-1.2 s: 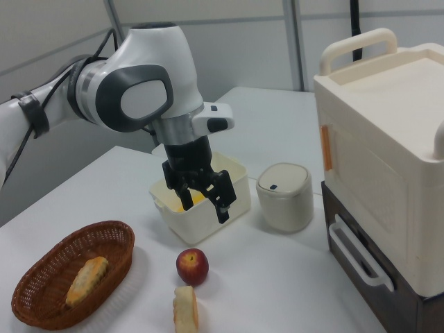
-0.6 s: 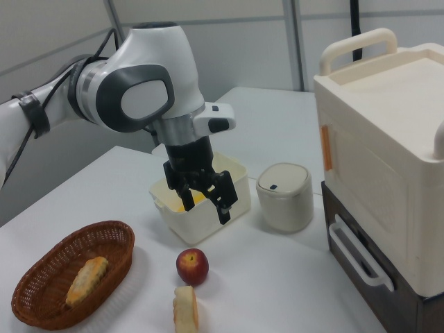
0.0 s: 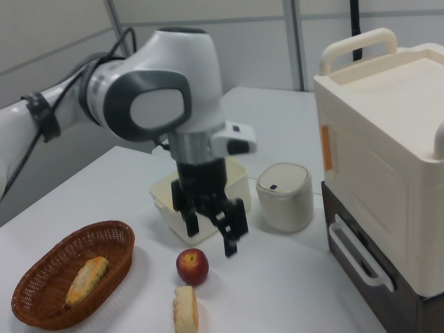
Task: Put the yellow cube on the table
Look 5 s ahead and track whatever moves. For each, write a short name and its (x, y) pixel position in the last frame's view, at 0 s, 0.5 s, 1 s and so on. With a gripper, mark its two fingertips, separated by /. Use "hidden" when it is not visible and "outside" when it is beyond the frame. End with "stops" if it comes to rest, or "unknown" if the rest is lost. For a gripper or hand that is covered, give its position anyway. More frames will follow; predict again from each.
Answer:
yellow cube: hidden hidden hidden hidden hidden hidden (266, 329) (259, 310) (252, 291) (257, 279) (257, 279)
gripper: (231, 256)/(197, 237) outside/(231, 316) outside outside outside outside outside (257, 300)/(240, 292) (257, 286)/(234, 274) (254, 262)/(224, 248) (236, 218)/(205, 206)

